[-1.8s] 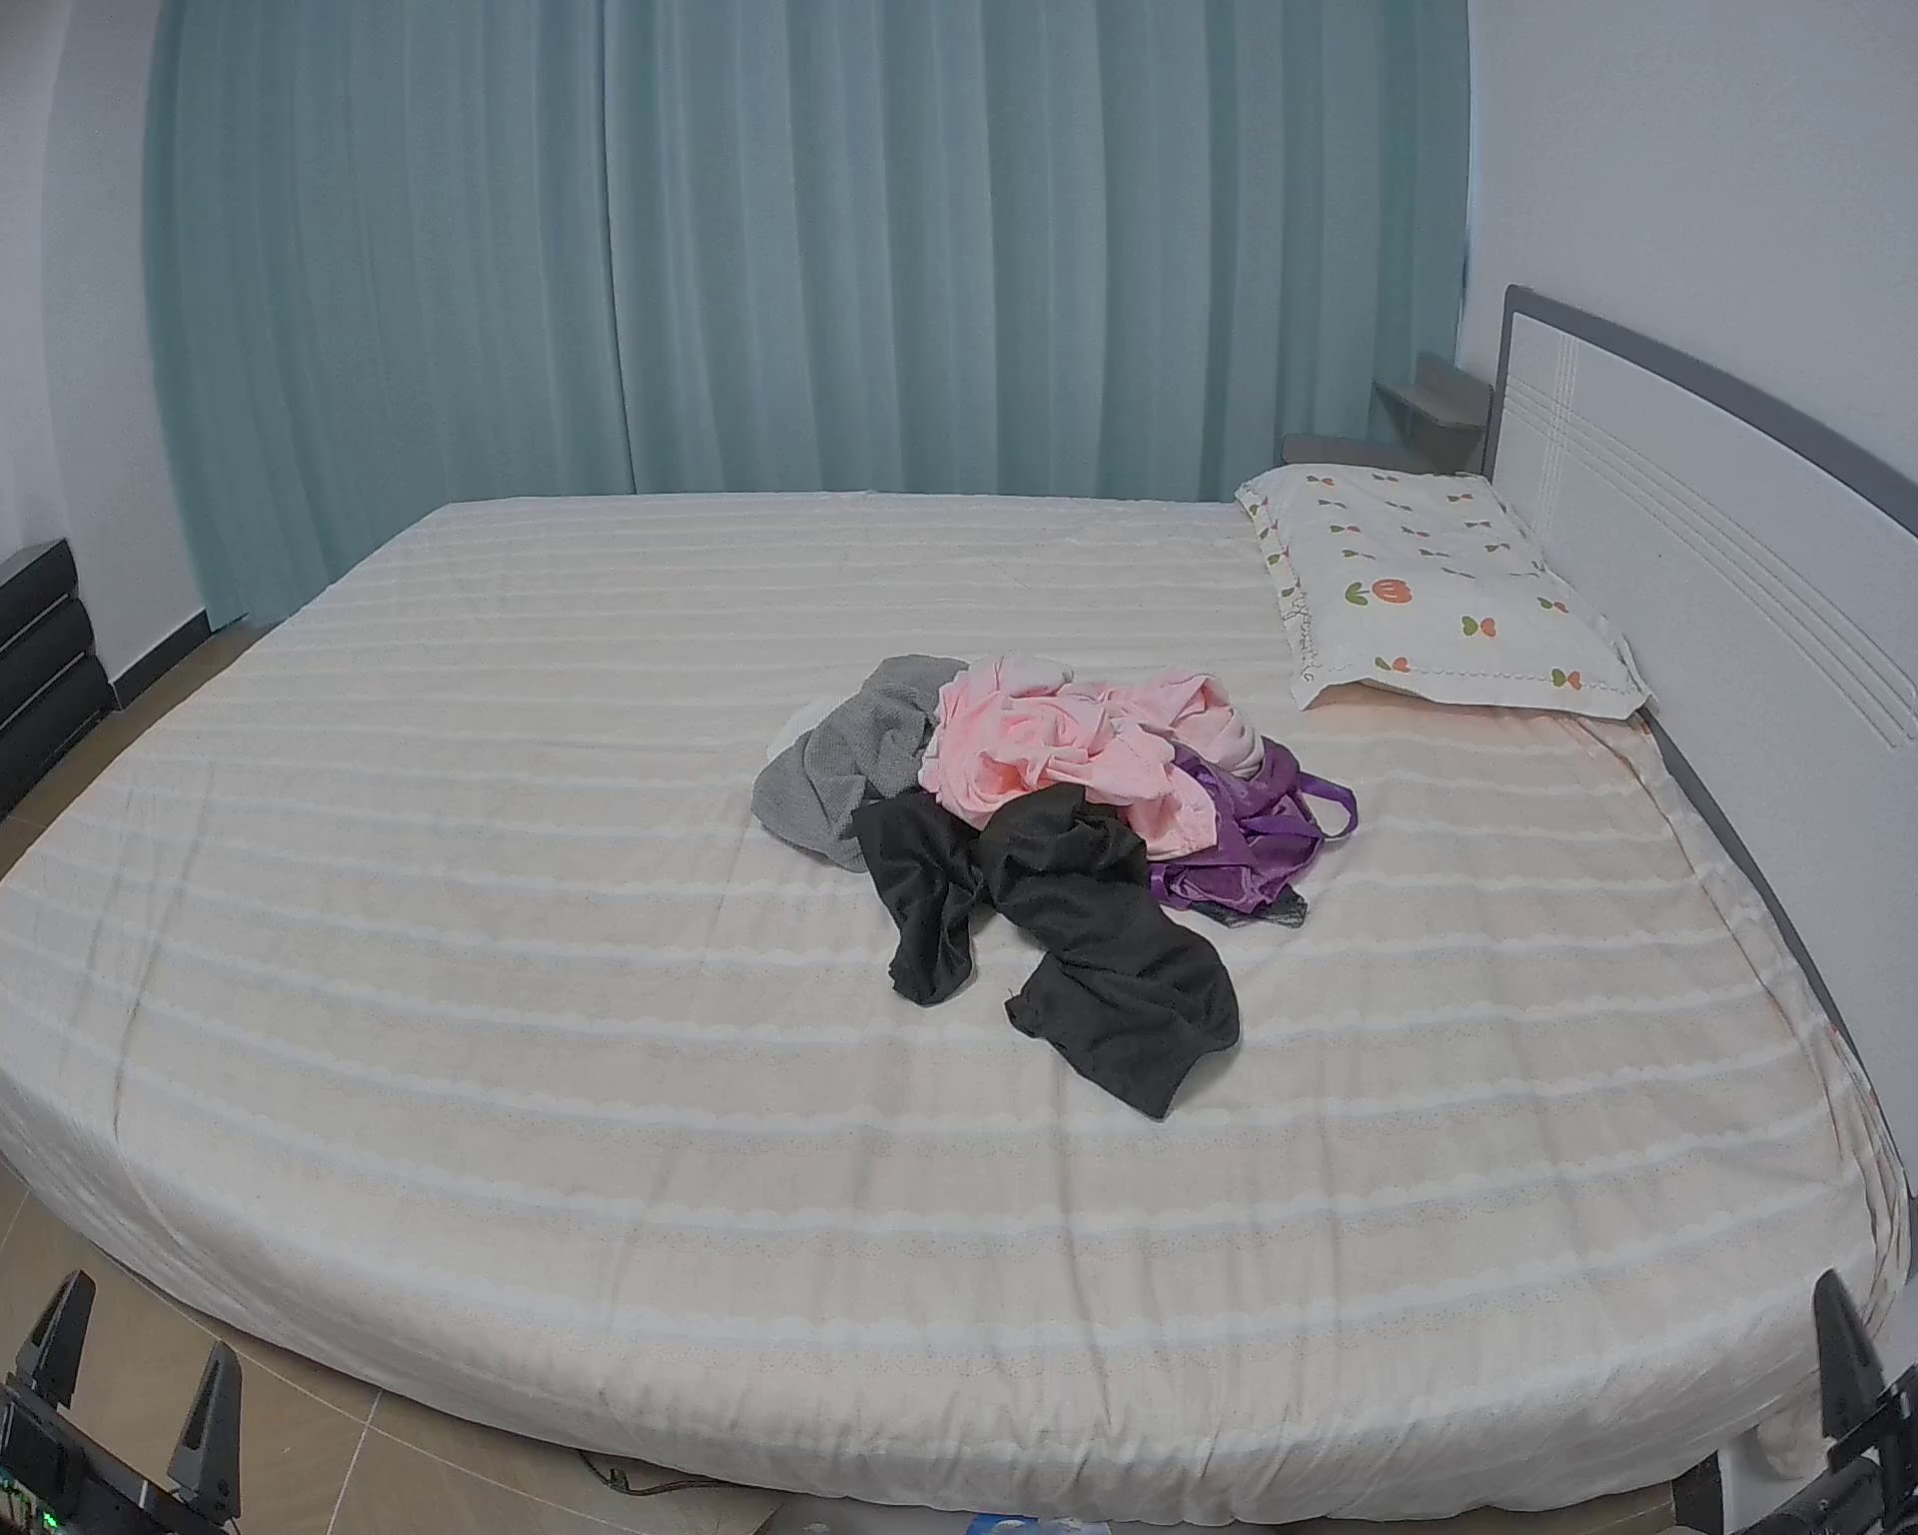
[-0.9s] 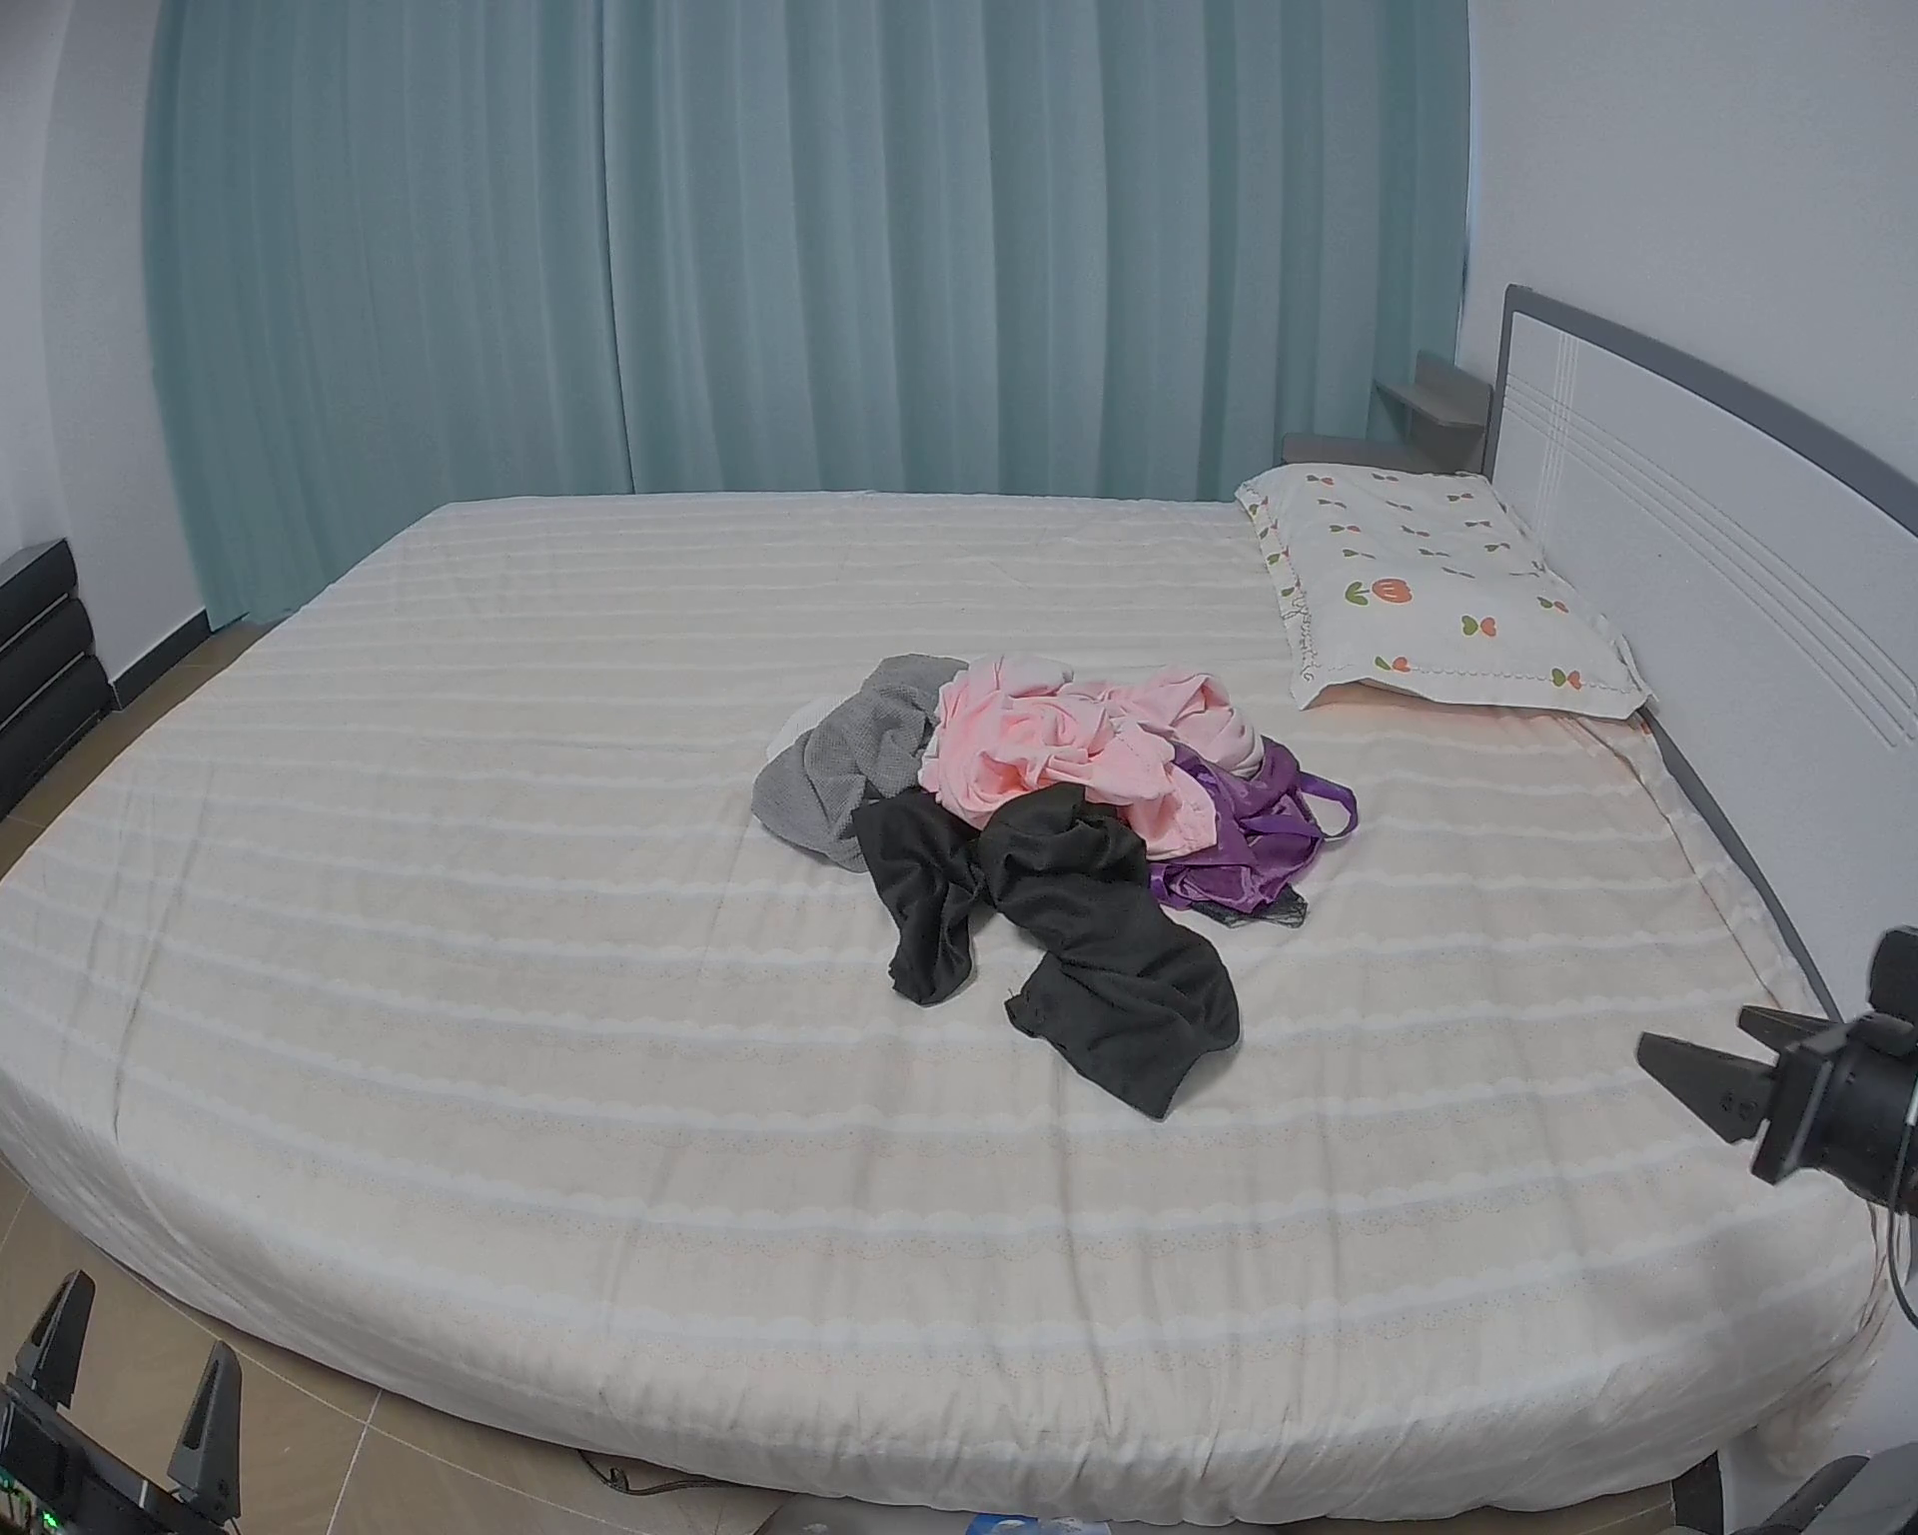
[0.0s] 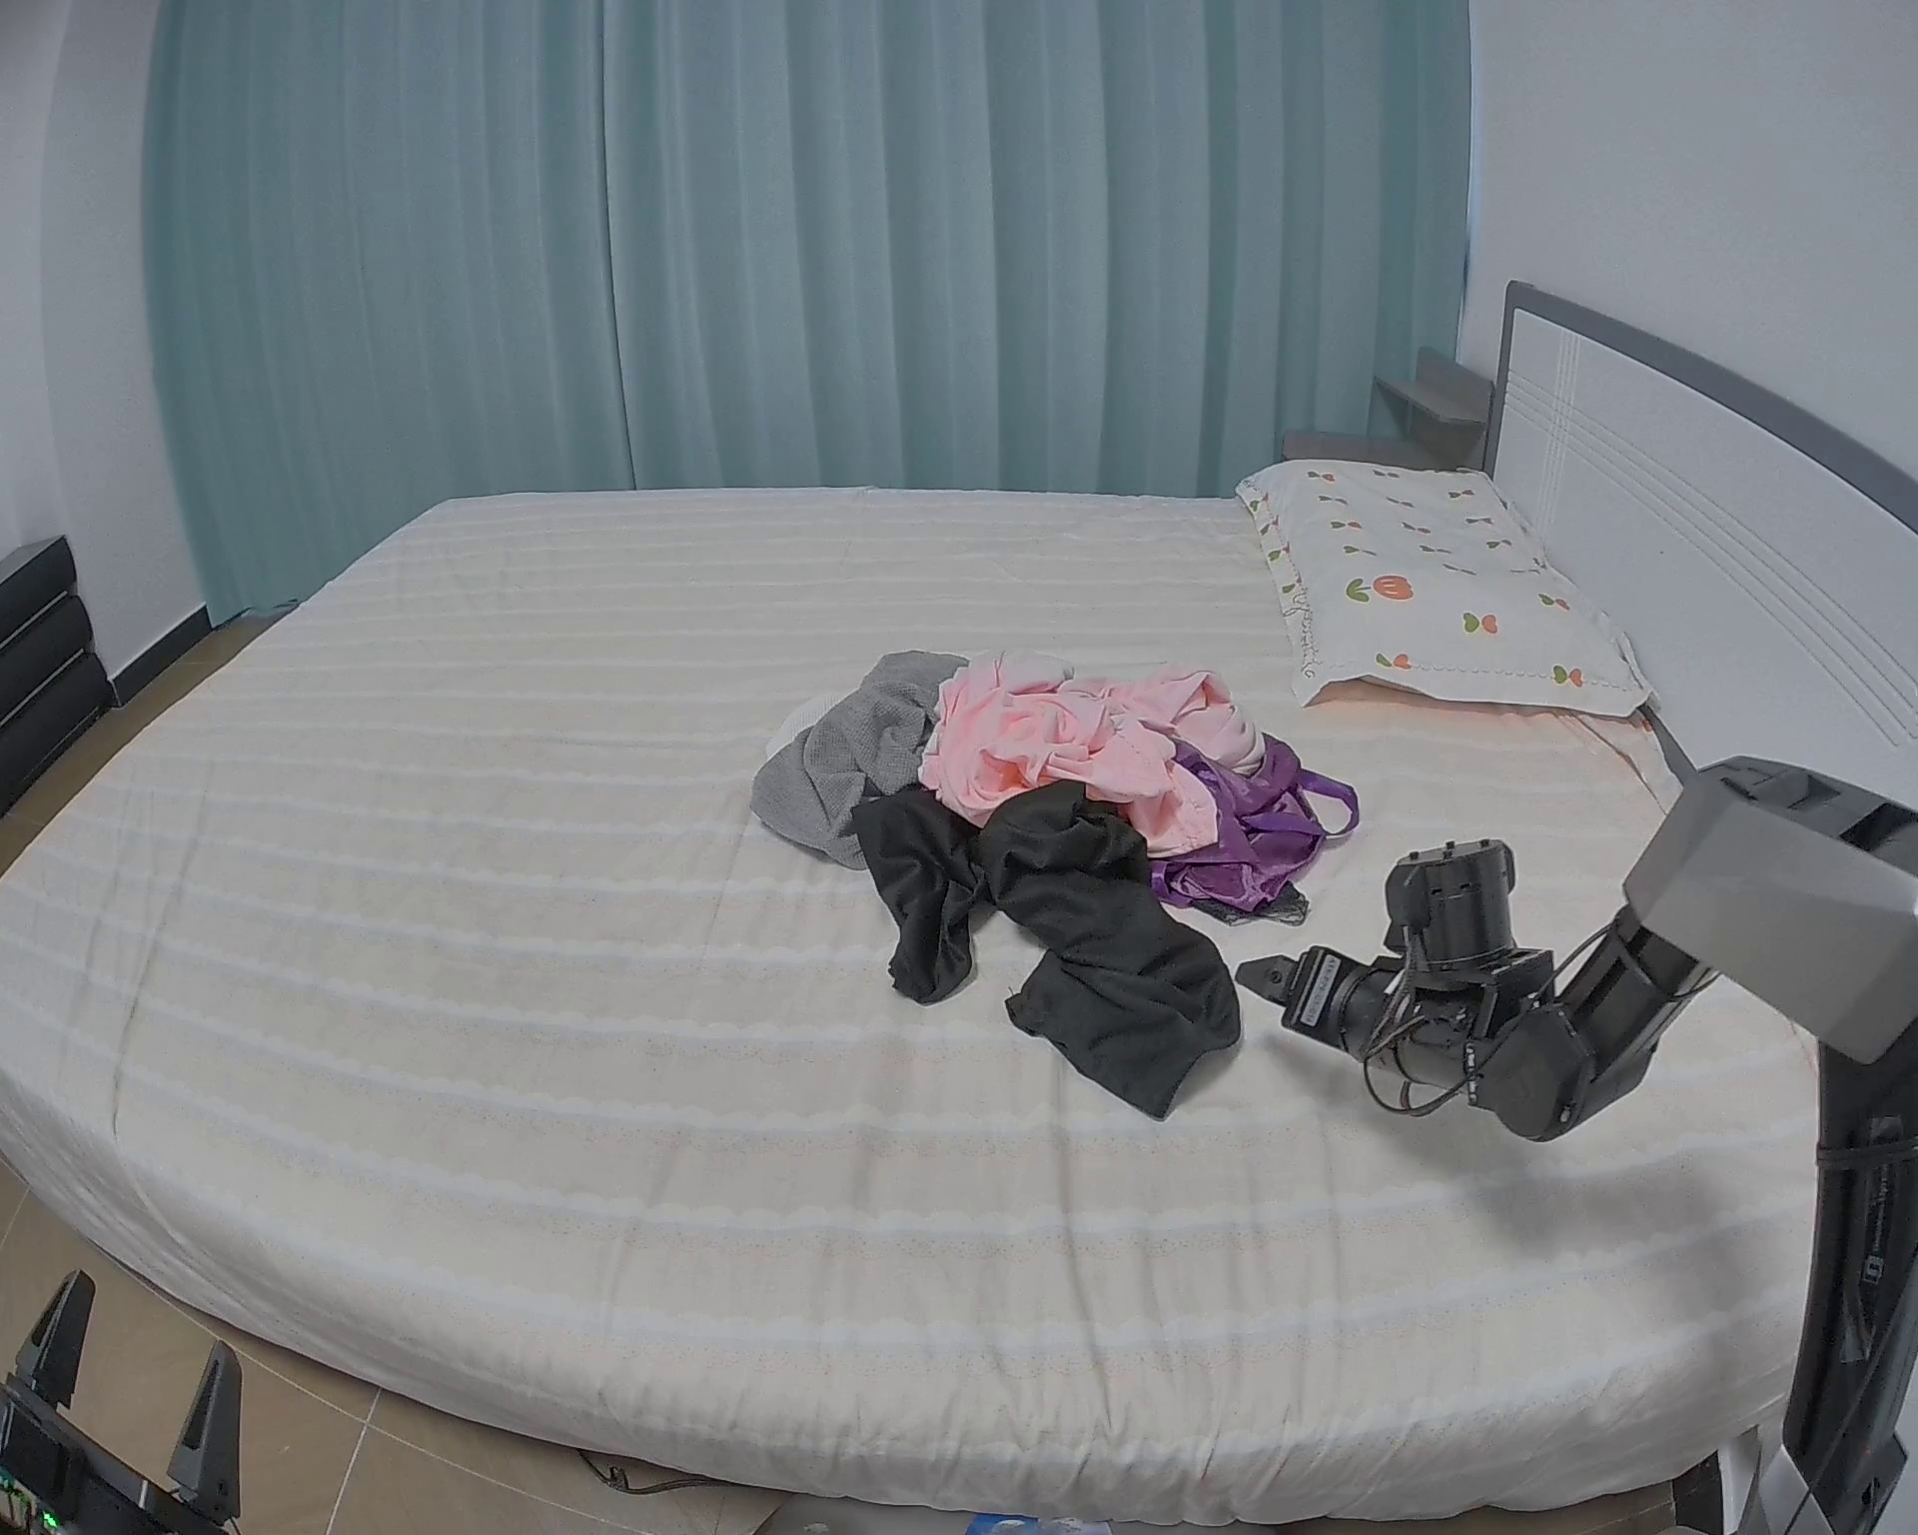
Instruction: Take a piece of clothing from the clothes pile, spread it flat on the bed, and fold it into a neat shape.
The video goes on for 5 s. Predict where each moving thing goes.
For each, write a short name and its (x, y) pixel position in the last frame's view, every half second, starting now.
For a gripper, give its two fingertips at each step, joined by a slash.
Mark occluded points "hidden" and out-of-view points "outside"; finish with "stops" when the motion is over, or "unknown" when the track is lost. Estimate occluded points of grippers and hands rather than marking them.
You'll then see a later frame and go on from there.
black T-shirt: (1061, 926) (1061, 926) (1061, 927) (1065, 930) (1070, 935) (1088, 946) (1105, 958) (1117, 969) (1132, 976) (1138, 973) (1144, 948)
robot's left gripper: (87, 1276)/(222, 1346) (87, 1276)/(222, 1346) (87, 1276)/(222, 1346) (87, 1276)/(222, 1346) (87, 1276)/(222, 1346) (87, 1276)/(222, 1346) (102, 1273)/(251, 1372) (94, 1211)/(219, 1303) (203, 1158)/(335, 1225) (388, 1130)/(531, 1191) (606, 1100)/(752, 1148)
robot's right gripper: (1247, 976)/(1353, 1022) (1153, 1007)/(1257, 1060) (1094, 1021)/(1185, 1061) (1144, 1046)/(1150, 1050) (1206, 1034)/(1212, 1038) (1210, 934)/(1217, 937) (1245, 766)/(1250, 769) (1251, 764)/(1256, 767) (1283, 792)/(1288, 795) (1300, 793)/(1305, 796) (1300, 728)/(1305, 731)

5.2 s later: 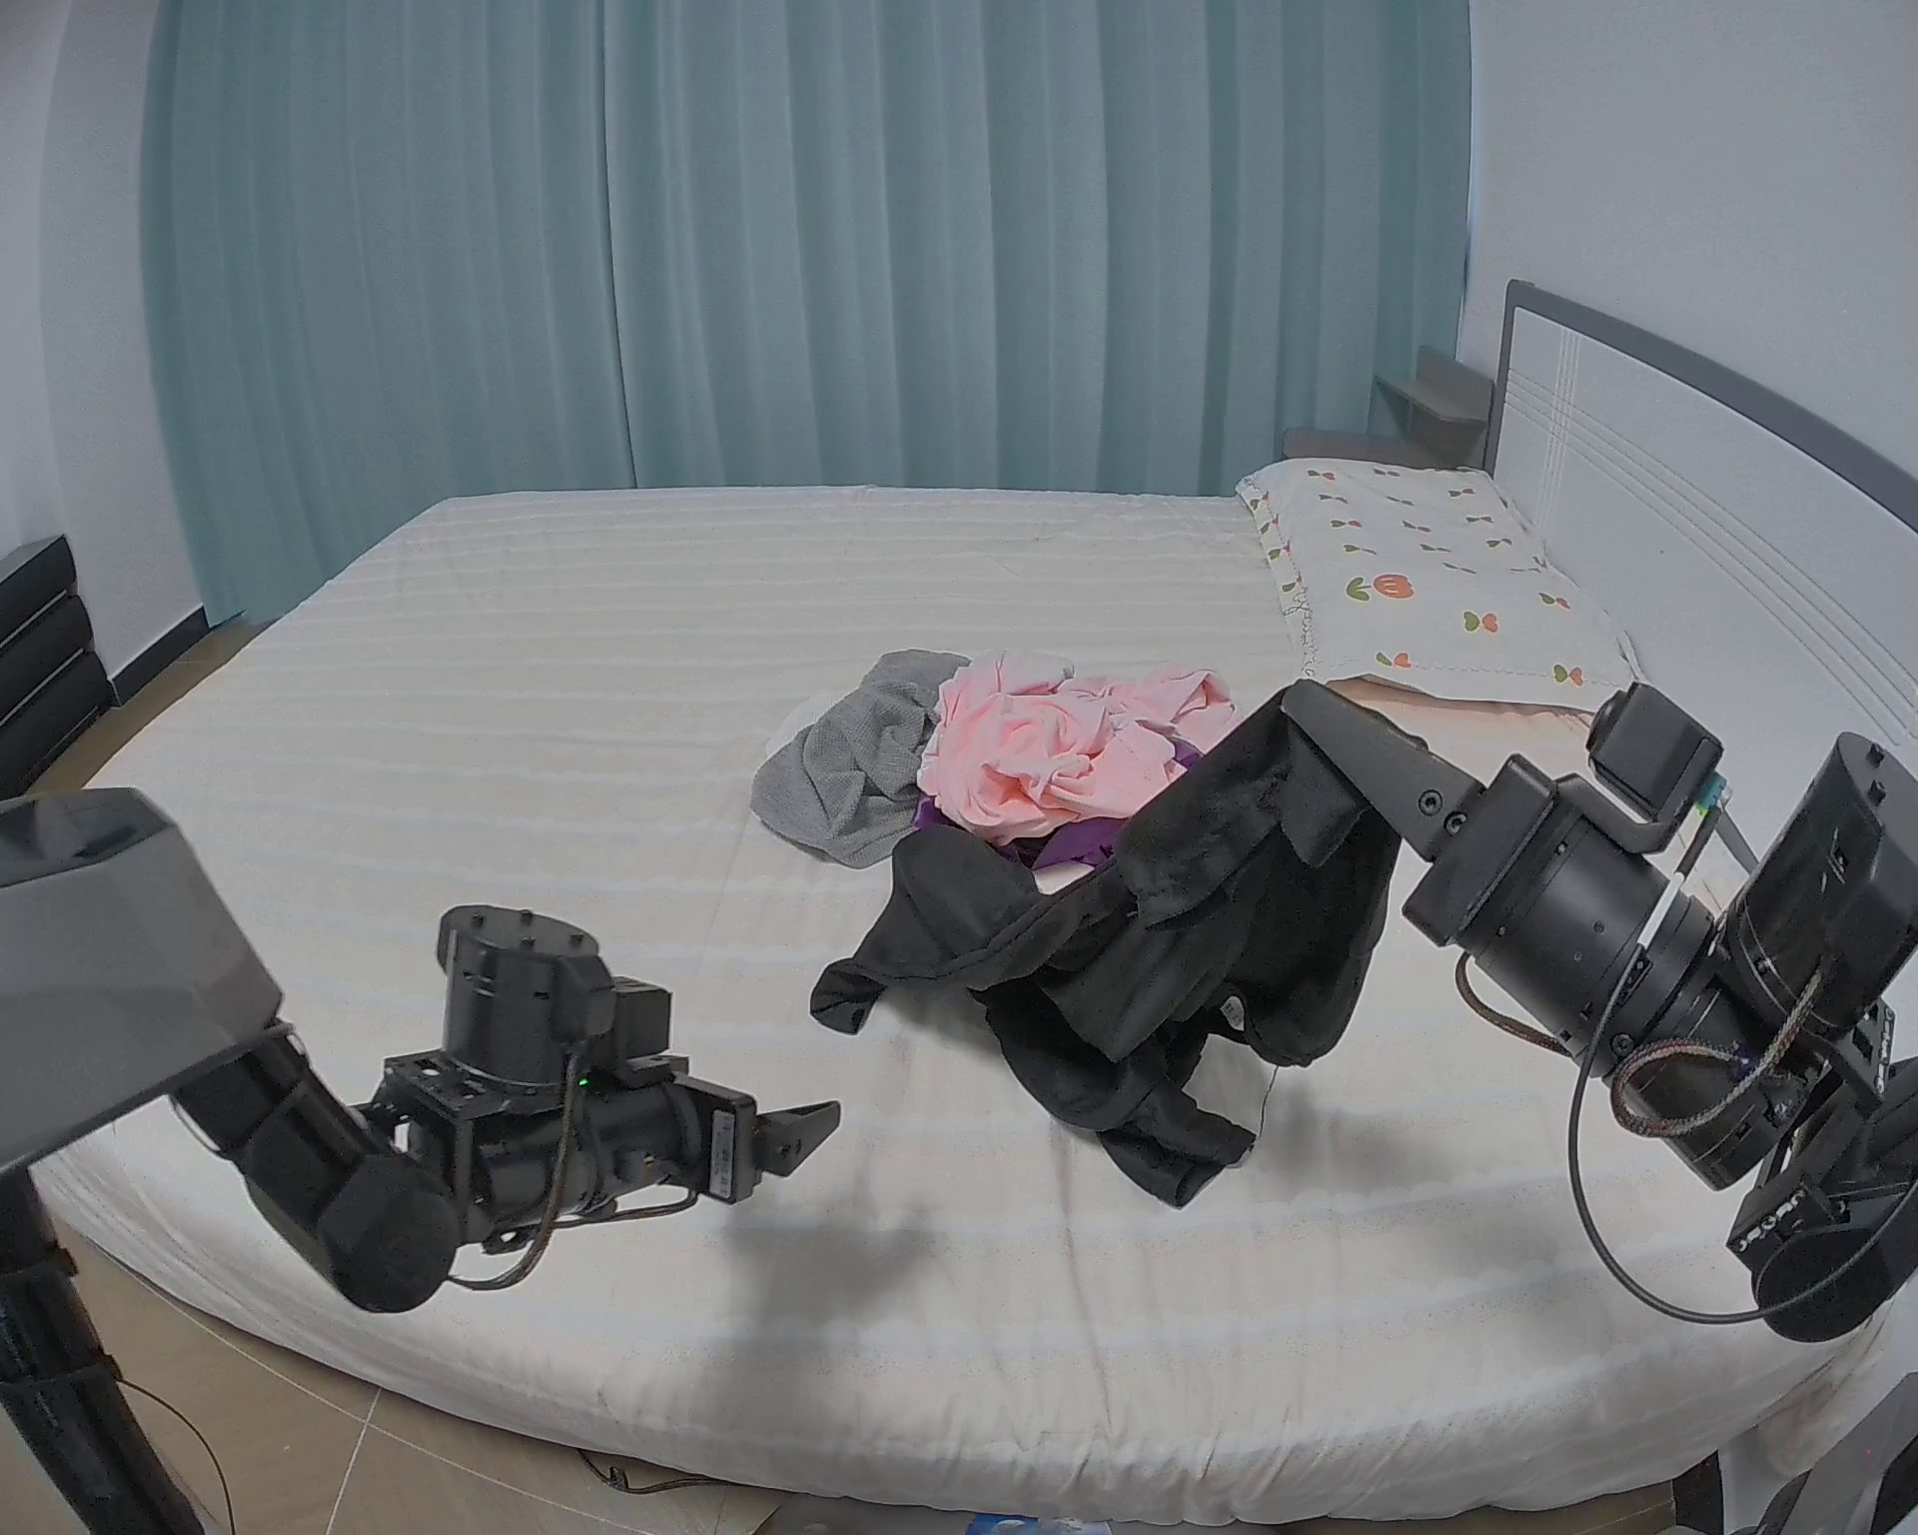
black T-shirt: (1148, 932) (1145, 926) (1158, 941) (1163, 949) (1133, 973) (1083, 1011) (1034, 1049) (1031, 1031) (1037, 995) (1047, 990) (1064, 989)
robot's left gripper: (680, 1064)/(825, 1106) (782, 983)/(915, 1020) (830, 966)/(911, 989) (813, 999)/(821, 1000) (678, 778)/(687, 776) (618, 838)/(625, 833) (698, 1042)/(705, 1039) (690, 1067)/(698, 1064) (676, 1033)/(683, 1029) (662, 1009)/(669, 1005) (663, 1007)/(670, 1003)
robot's right gripper: (1300, 701)/(1305, 705) (1296, 689)/(1301, 693) (1305, 695)/(1310, 699) (1352, 705)/(1357, 708) (1417, 487)/(1423, 492) (1362, 668)/(1367, 672) (1352, 895)/(1356, 899) (1378, 910)/(1383, 914) (1387, 892)/(1391, 896) (1390, 883)/(1394, 888) (1397, 880)/(1401, 884)

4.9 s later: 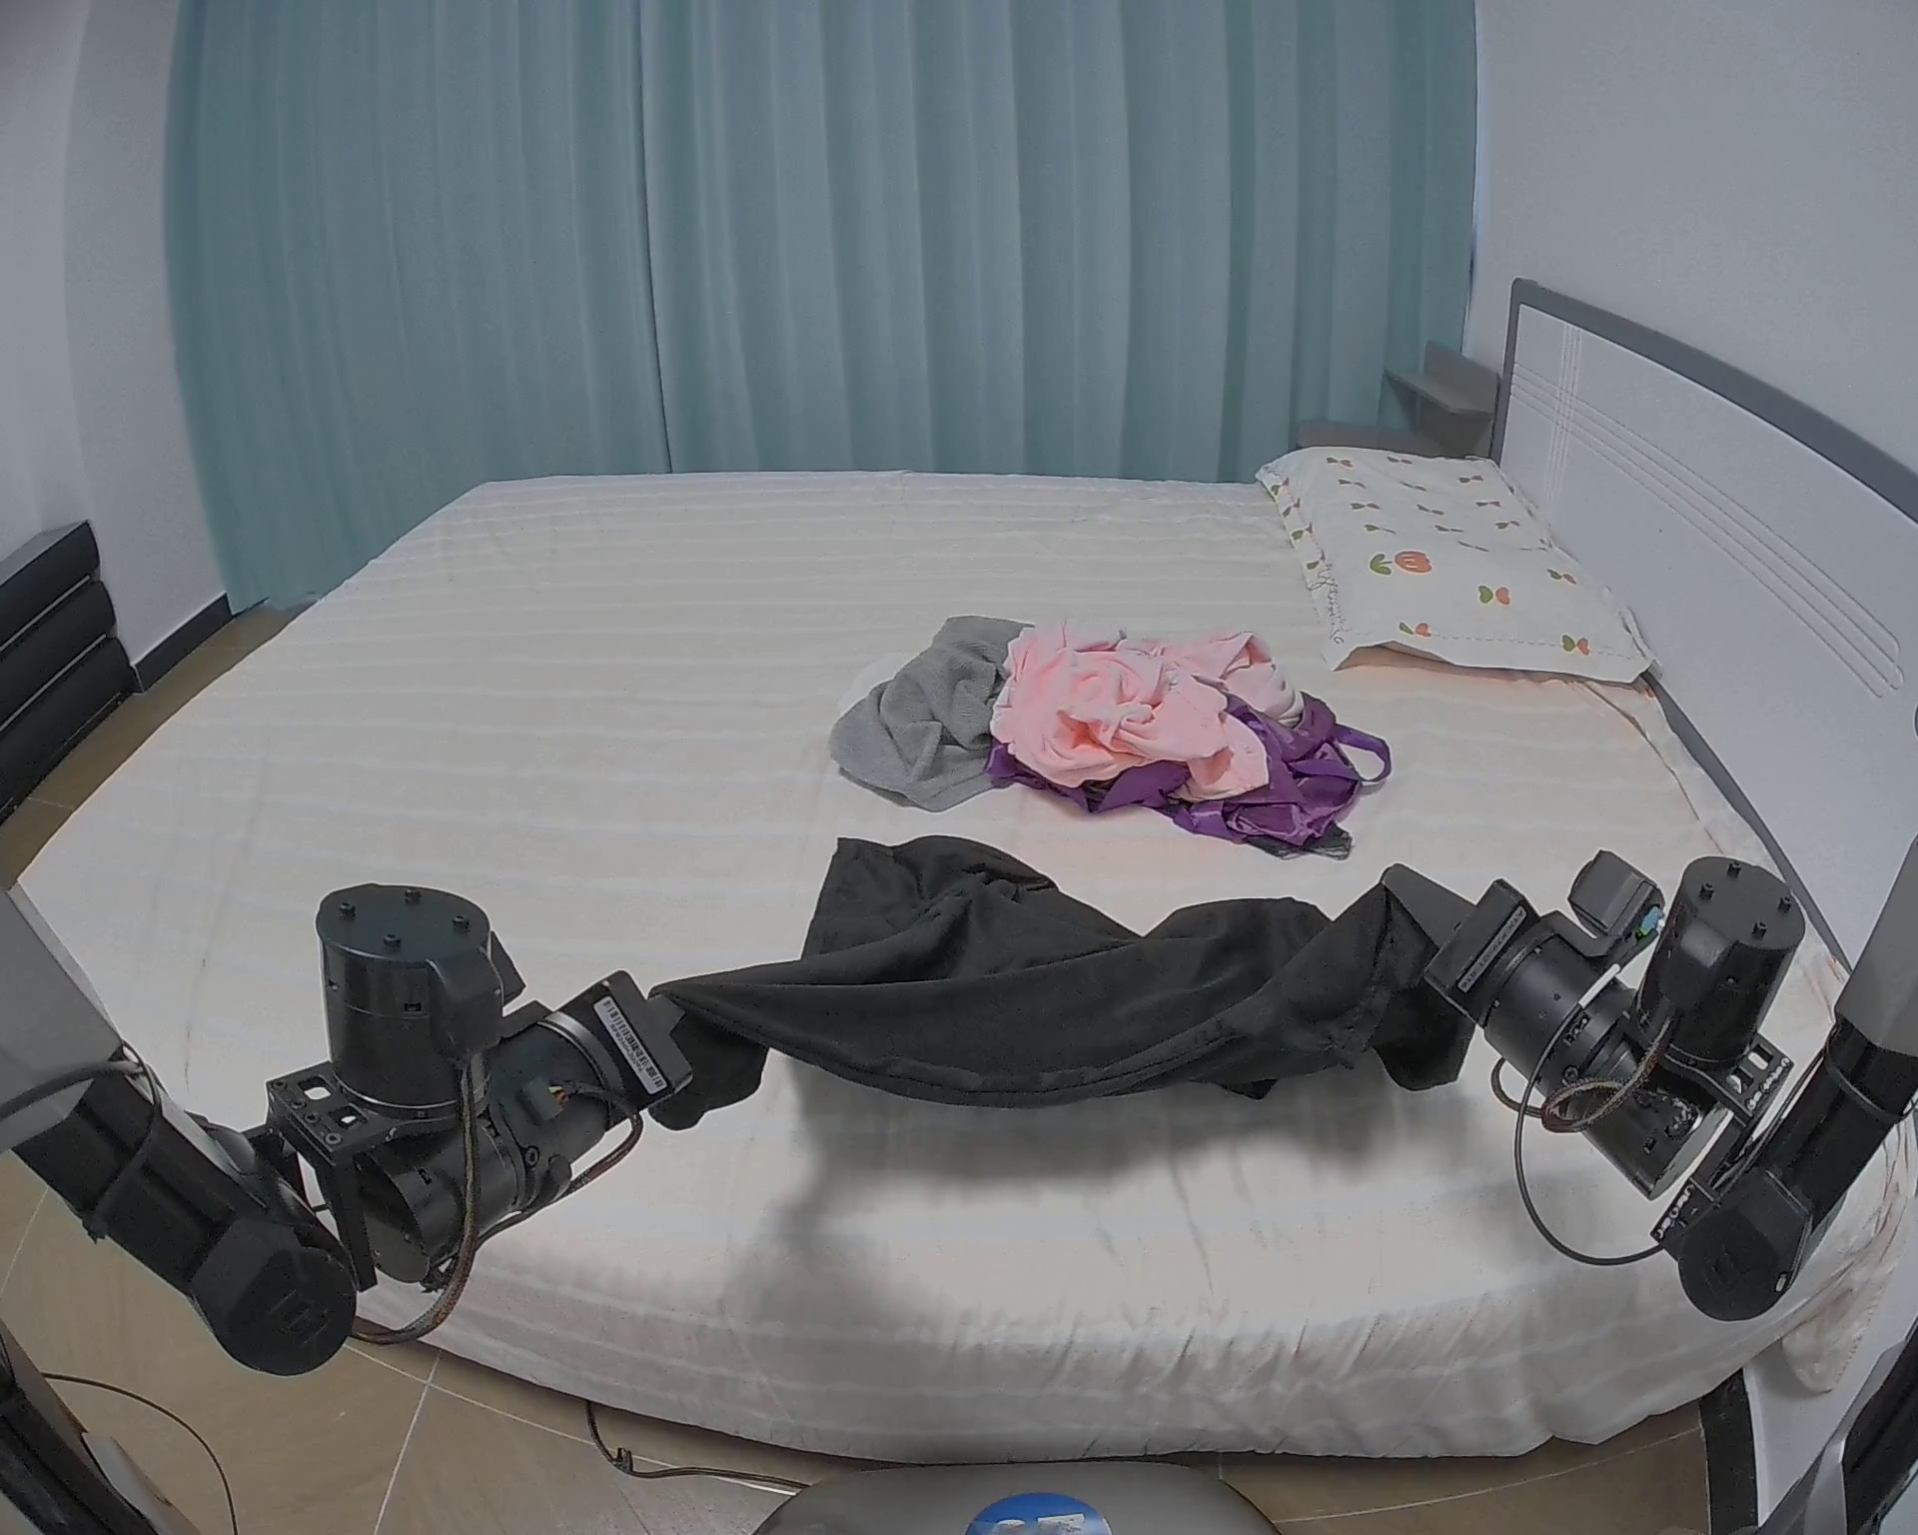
black T-shirt: (1055, 986) (1099, 1003) (1132, 1022) (1140, 1035) (1133, 1054) (1126, 1060) (1127, 1062) (1147, 1050) (1175, 1025) (1160, 1018) (1145, 1011)
robot's left gripper: (663, 1007)/(670, 1003) (664, 1007)/(670, 1003) (664, 1007)/(670, 1002) (658, 1004)/(665, 1000) (637, 1006)/(644, 1002) (625, 1008)/(631, 1004) (602, 1004)/(608, 999) (596, 1036)/(603, 1031) (570, 1017)/(577, 1012) (565, 639)/(572, 631) (689, 659)/(696, 653)
robot's right gripper: (1396, 880)/(1401, 884) (1400, 877)/(1404, 881) (1406, 874)/(1410, 878) (1405, 872)/(1410, 876) (1400, 878)/(1404, 882) (1395, 881)/(1400, 886) (1405, 854)/(1410, 858) (1458, 883)/(1462, 887) (1618, 734)/(1620, 739) (1715, 373)/(1717, 382) (1563, 422)/(1568, 429)

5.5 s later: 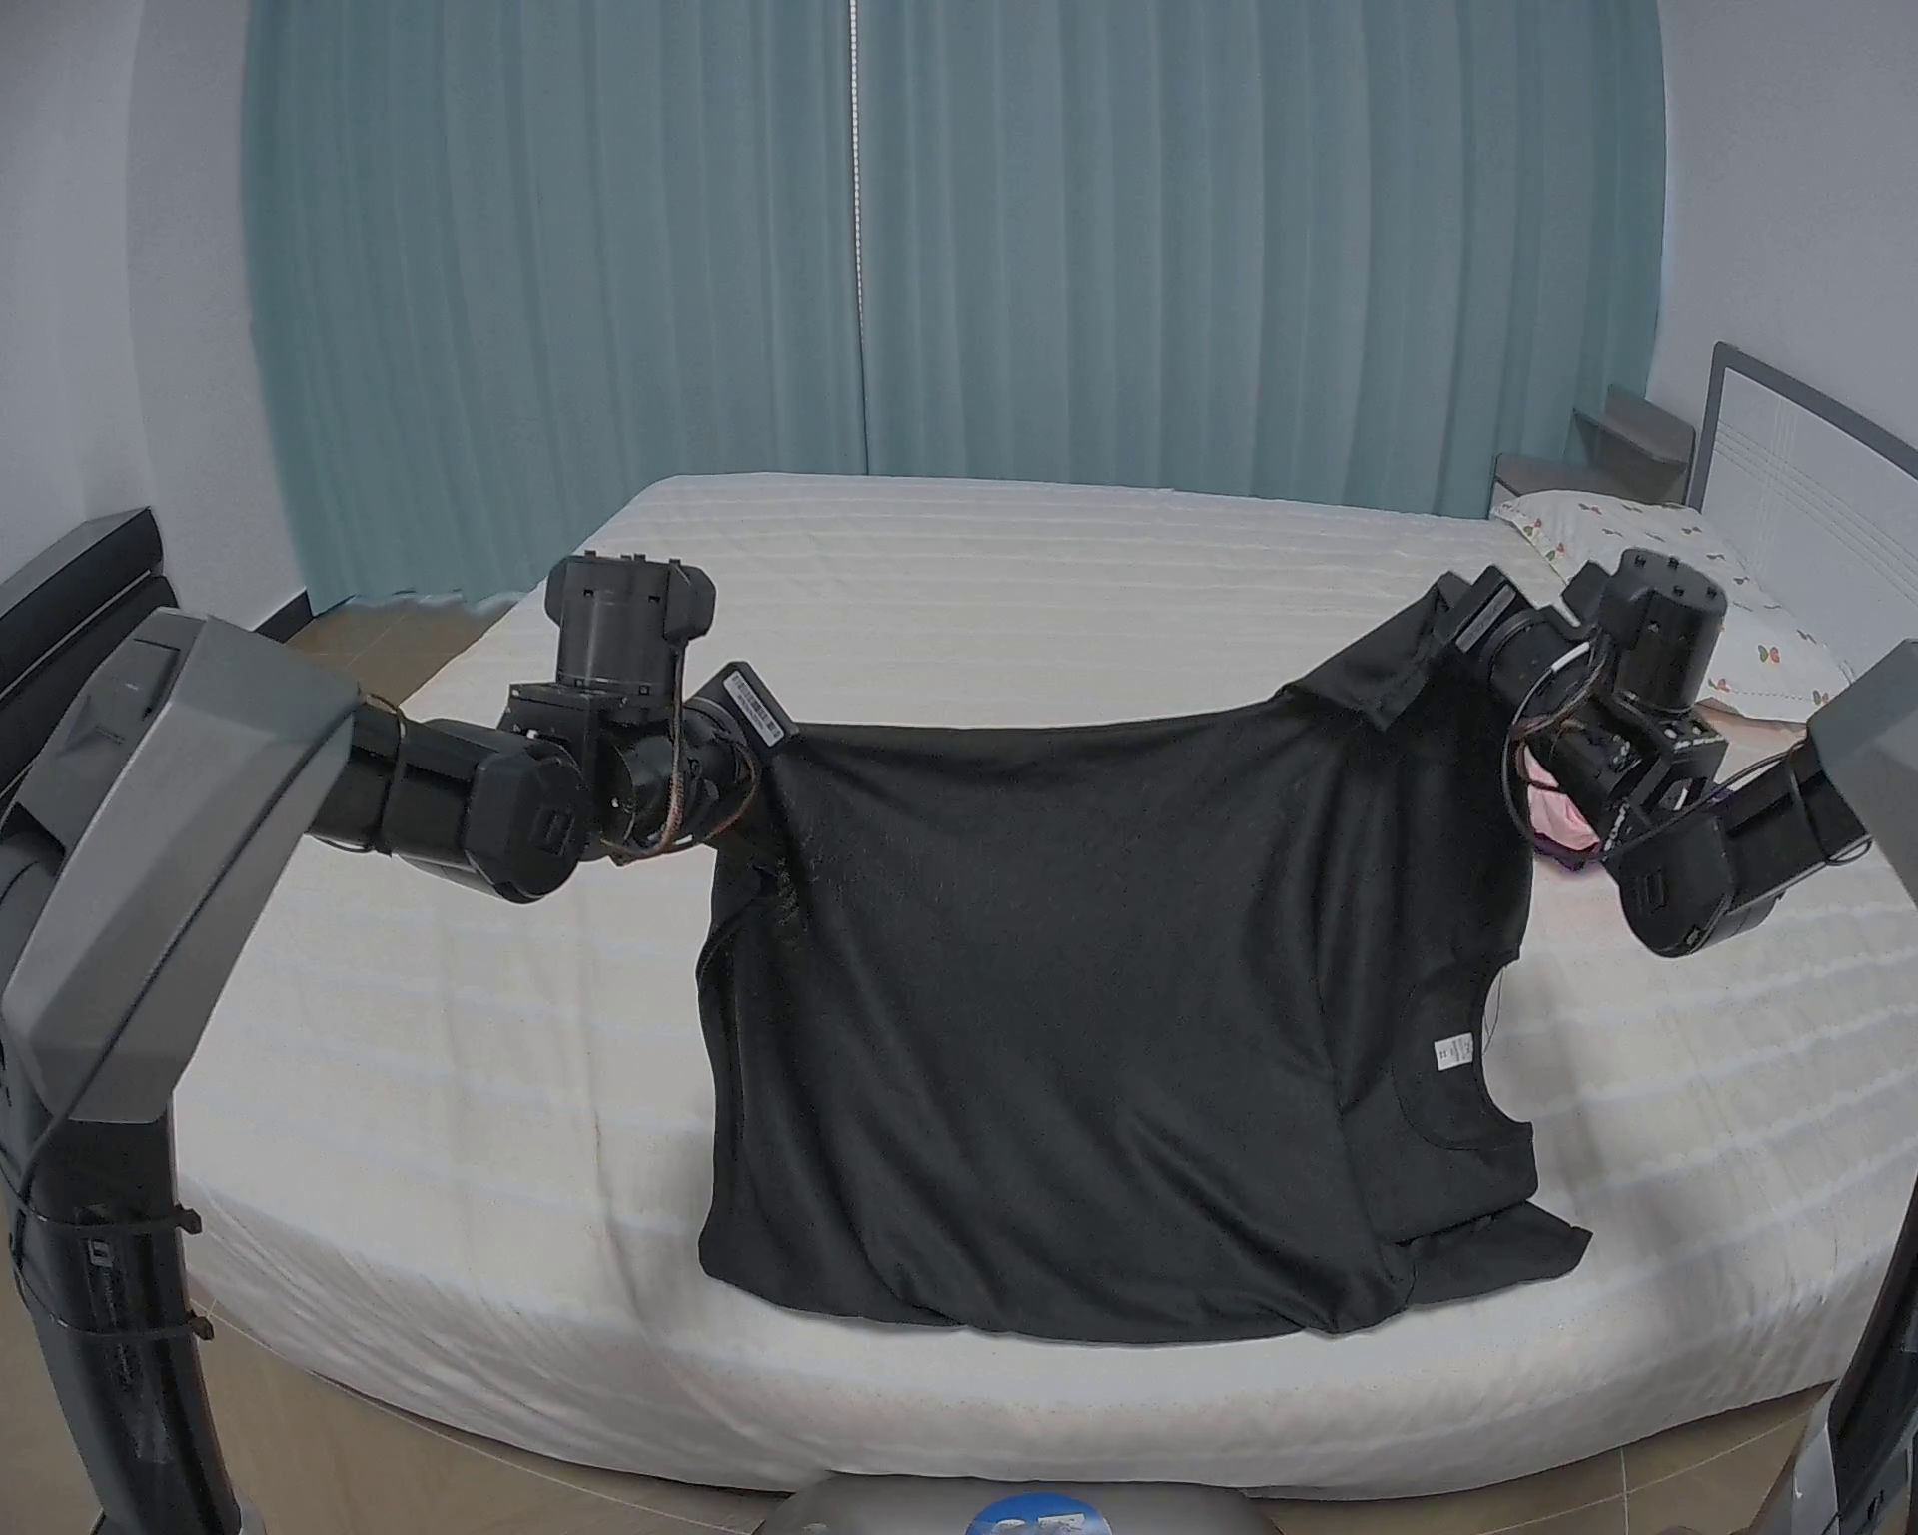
black T-shirt: (1130, 1004) (1139, 1085) (1141, 1123) (1136, 1130) (1136, 1130) (1138, 1126) (1148, 1103) (1148, 1094) (1148, 1094) (1143, 1083) (1138, 1072)
robot's left gripper: (745, 746)/(751, 741) (775, 850)/(786, 841) (724, 881)/(809, 792) (709, 956)/(797, 869) (711, 986)/(800, 895) (759, 953)/(781, 929) (716, 797)/(721, 792) (674, 851)/(737, 788) (626, 991)/(714, 905) (622, 1149)/(721, 1059) (630, 1194)/(729, 1099)
robot's right gripper: (1451, 589)/(1455, 594) (1380, 709)/(1397, 723) (1350, 700)/(1427, 769) (1356, 824)/(1436, 886) (1431, 881)/(1504, 948) (1460, 912)/(1512, 1002) (1471, 912)/(1521, 1003) (1470, 923)/(1520, 1013) (1477, 938)/(1526, 1027) (1477, 973)/(1531, 1060) (1465, 1002)/(1525, 1085)

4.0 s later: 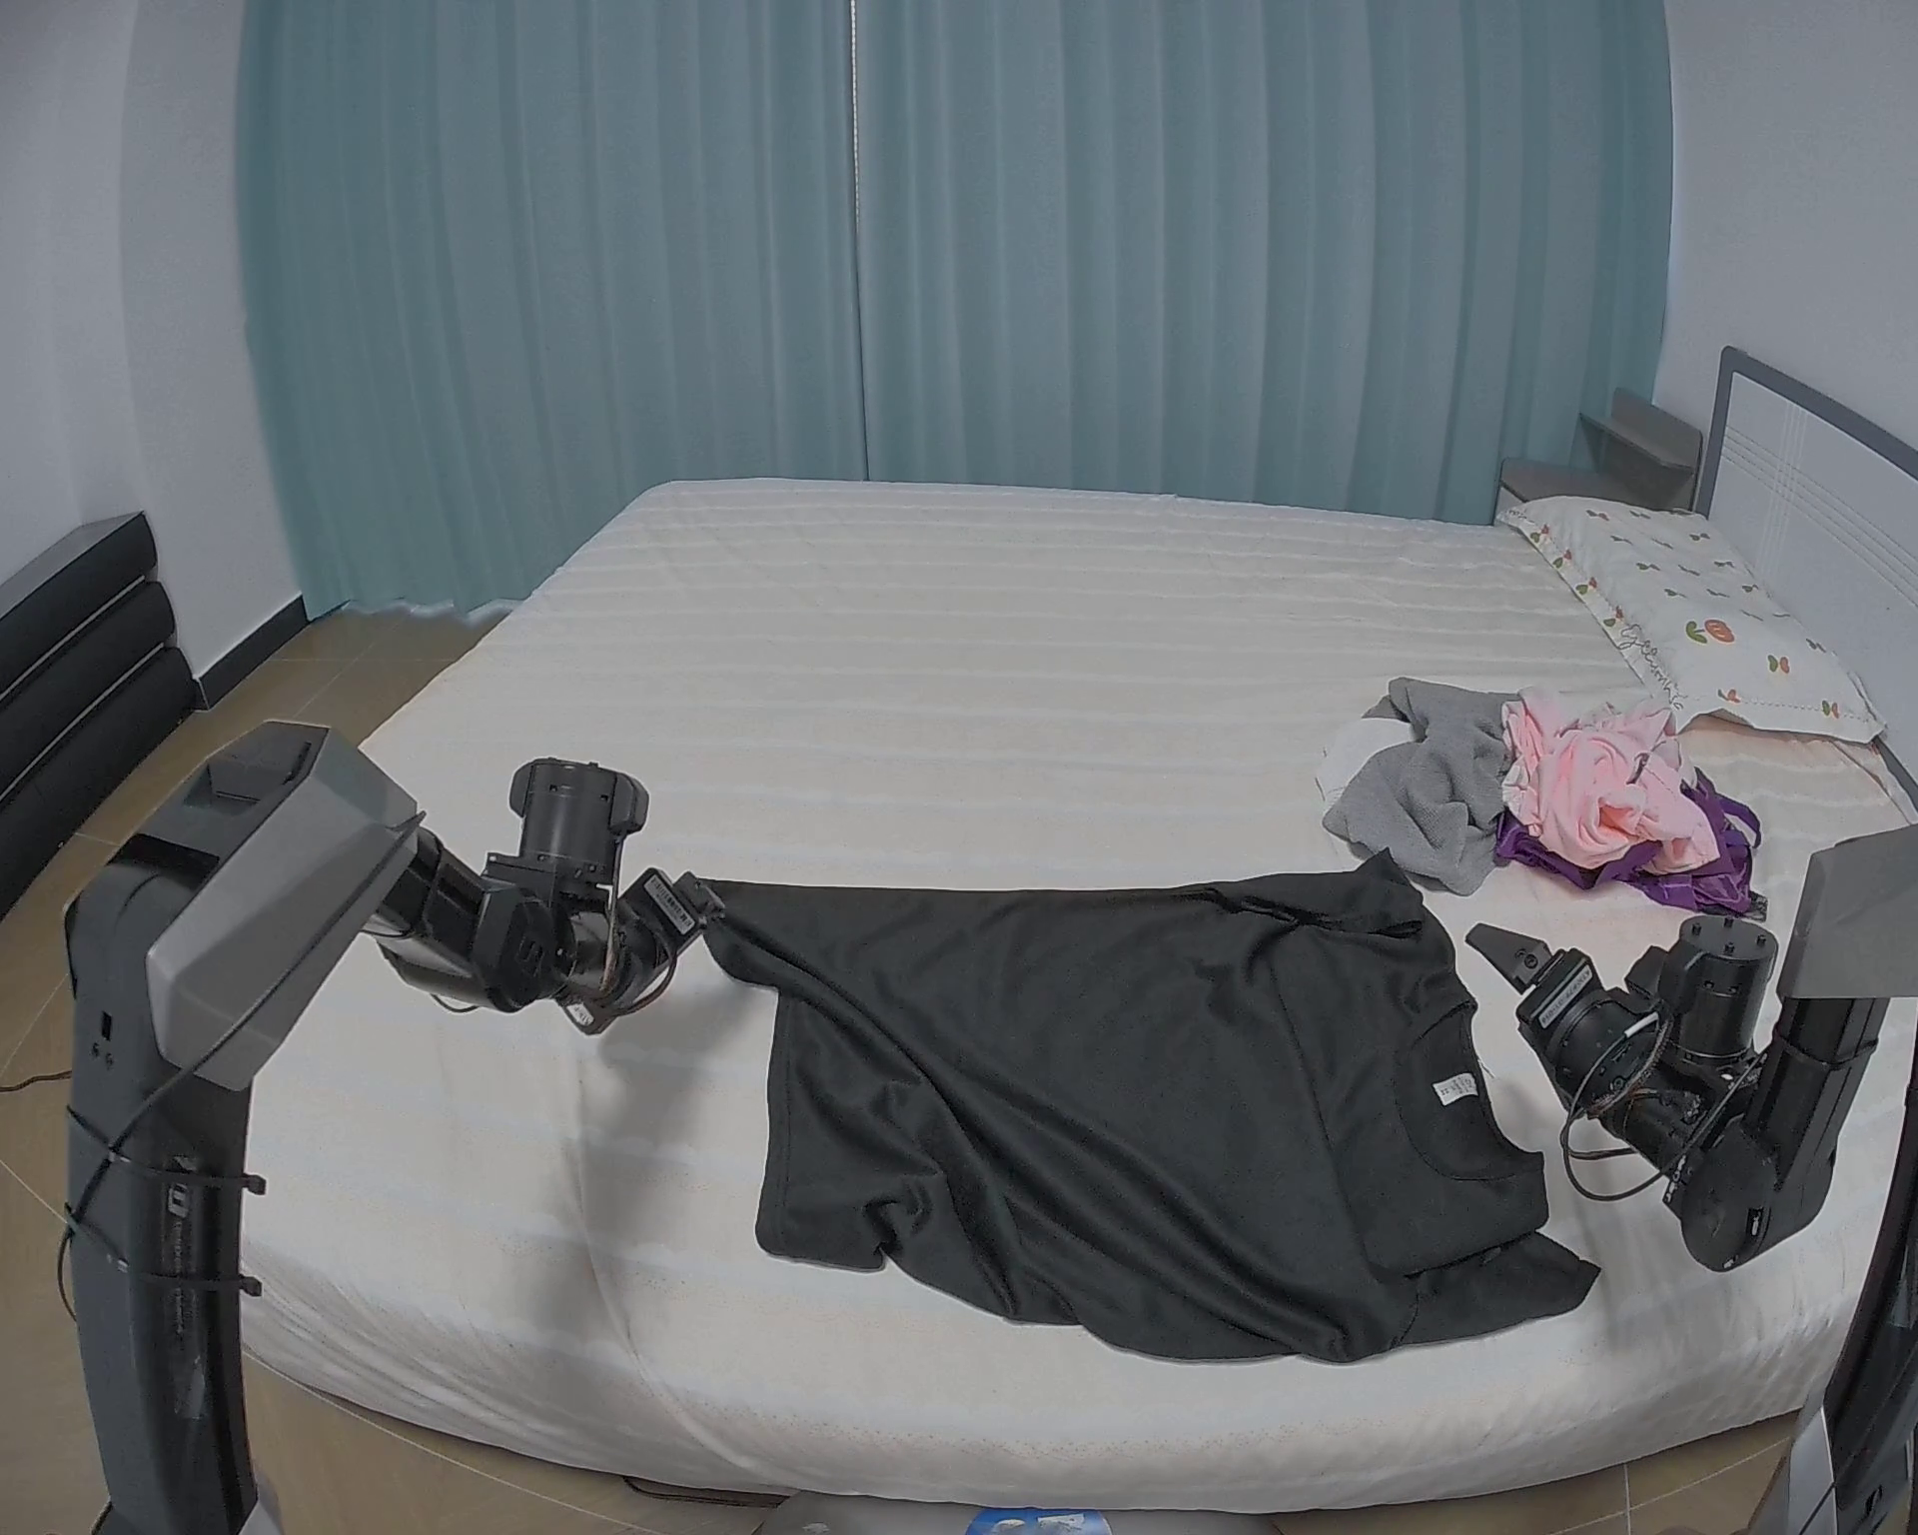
black T-shirt: (1148, 1094) (1143, 1083) (1138, 1072) (1132, 1061) (1104, 1065) (1061, 1080) (1060, 1082) (1055, 1084) (1038, 1092) (1023, 1099) (1011, 1102)
robot's left gripper: (626, 991)/(714, 905) (622, 1149)/(721, 1059) (630, 1194)/(729, 1099) (637, 1187)/(732, 1086) (644, 1196)/(742, 1097) (666, 1229)/(772, 1139) (680, 1210)/(751, 1149) (691, 1182)/(698, 1177) (629, 1177)/(636, 1172) (536, 1186)/(544, 1183) (502, 1205)/(509, 1203)
robot's right gripper: (1477, 938)/(1526, 1027) (1477, 973)/(1531, 1060) (1465, 1002)/(1525, 1085) (1464, 1004)/(1523, 1085) (1464, 1004)/(1523, 1086) (1461, 1008)/(1521, 1090) (1458, 1013)/(1518, 1094) (1459, 1013)/(1519, 1094) (1461, 1013)/(1520, 1094) (1461, 1017)/(1521, 1098) (1449, 1063)/(1519, 1131)

